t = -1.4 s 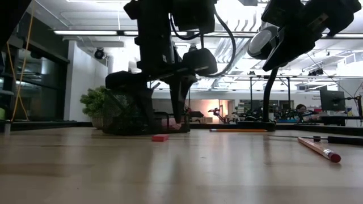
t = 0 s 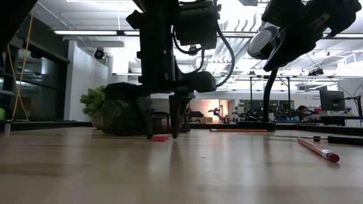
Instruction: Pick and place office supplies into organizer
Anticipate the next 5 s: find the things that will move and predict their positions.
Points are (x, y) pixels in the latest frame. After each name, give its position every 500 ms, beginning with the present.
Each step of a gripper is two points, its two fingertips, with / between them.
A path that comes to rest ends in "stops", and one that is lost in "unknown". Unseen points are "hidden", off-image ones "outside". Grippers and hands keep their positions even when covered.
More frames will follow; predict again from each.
red eraser: (161, 138) (168, 138) (176, 139) (181, 139) stops
robot's left gripper: (152, 138)/(173, 137) (161, 137)/(164, 137) (173, 116)/(174, 116) (172, 111)/(180, 111) (172, 127)/(187, 125) (176, 133)/(191, 131) (174, 133)/(189, 132) (175, 136)/(189, 135) stops

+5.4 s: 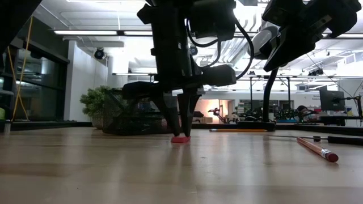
red eraser: (181, 139) (182, 139) (183, 139) (184, 139) (183, 139) (183, 139) (180, 136) (172, 118) (164, 103) (142, 97) (140, 96)
robot's left gripper: (179, 136)/(185, 136) (179, 136)/(186, 136) (177, 137)/(192, 136) (180, 141)/(196, 140) (180, 142)/(191, 142) (182, 139)/(189, 138) (183, 136)/(191, 135) (168, 117)/(174, 118) (165, 103)/(170, 103) (145, 96)/(147, 98) (144, 95)/(147, 97)

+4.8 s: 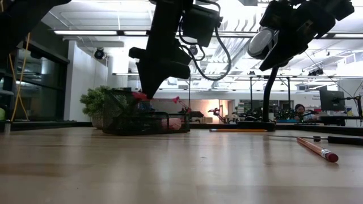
red eraser: (141, 96) (139, 96) (138, 96) (134, 101) (131, 105) (131, 115) (134, 125) stops
robot's left gripper: (145, 95)/(147, 97) (143, 96)/(146, 98) (141, 95)/(144, 97) (132, 107)/(134, 110) (133, 108)/(136, 110) (135, 108)/(138, 111) (133, 106)/(140, 113) (144, 95)/(150, 99) (197, 47)/(205, 43) (198, 43)/(198, 42) (165, 38)/(165, 38)
robot's right gripper: (259, 70)/(259, 70) (259, 70)/(259, 70) (260, 70)/(259, 70) (259, 70)/(259, 70) (259, 70)/(259, 70) (259, 70)/(259, 70) (259, 70)/(259, 70) (268, 62)/(268, 62) (285, 71)/(285, 72) (294, 77)/(295, 79) (292, 89)/(295, 91)

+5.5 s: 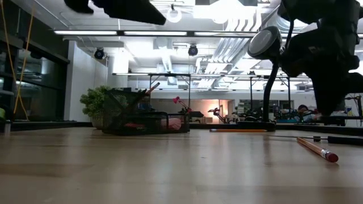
red and black scissors: (328, 139) (328, 139) (328, 139) (329, 138) (336, 131) (343, 124) (322, 112) (259, 72) (216, 37) (206, 25) (203, 22)
orange pencil with red eraser: (317, 149) (317, 149) (317, 149) (318, 150) (324, 153) (330, 156) (333, 158) stops
robot's left gripper: (164, 22)/(164, 22) (163, 31)/(163, 31) (163, 30)/(163, 30) (164, 31)/(164, 31) (164, 31)/(164, 31) (164, 31)/(164, 31) (164, 28)/(164, 28) (166, 19)/(166, 19) outside (179, 13)/(179, 12) (180, 10)/outside
robot's right gripper: (321, 114)/(324, 116) (333, 111)/(337, 114) (362, 119)/outside outside outside outside (352, 129)/(354, 130) (267, 79)/(269, 82) (223, 47)/(226, 51) (208, 32)/(211, 37) (206, 30)/(209, 35)

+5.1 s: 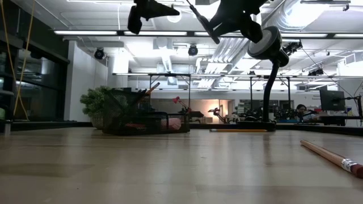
red and black scissors: (203, 22) (200, 16) (199, 14) (198, 15) (196, 17) (195, 19) (191, 18) (190, 18) (183, 20) (171, 22) (160, 24)
robot's left gripper: (180, 11)/outside (178, 11)/outside (180, 6)/outside (172, 11)/outside (175, 11)/outside (175, 13)/outside (174, 18)/outside (187, 17)/(198, 3) (193, 13)/(194, 11) (194, 14)/(195, 13) (167, 19)/(167, 19)
robot's right gripper: (206, 31)/(209, 35) (202, 24)/(205, 30) (200, 22)/(203, 28) (202, 28)/(205, 32) (198, 29)/(201, 33) (196, 31)/(199, 35) (190, 27)/(194, 31) (189, 28)/(193, 32) (189, 29)/(193, 33) (186, 24)/(192, 33) outside/(195, 15)

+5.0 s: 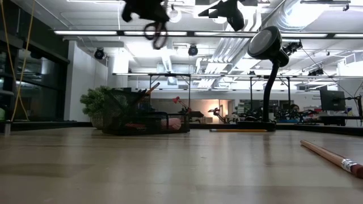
red and black scissors: (160, 24) (146, 39) (132, 54) (118, 69) (122, 87) (124, 93) (125, 96) (128, 99) (130, 102) stops
robot's left gripper: (167, 19)/(167, 19) (137, 27)/(137, 27) (132, 45)/(131, 46) (122, 73)/(121, 73) (125, 84)/(124, 85) (126, 91)/(125, 92) (129, 91)/(126, 92) (132, 89)/(122, 91) (141, 78)/(131, 80) (139, 71)/(130, 73) (135, 38)/(129, 44)
robot's right gripper: outside/(195, 15) outside/(199, 12) outside/(200, 16) (194, 1)/(201, 17) (194, 1)/(201, 17) (195, 1)/(202, 17) (195, 1)/(202, 17) (195, 2)/(202, 17) (195, 4)/(202, 19) (197, 6)/(204, 21) (201, 14)/(208, 28)

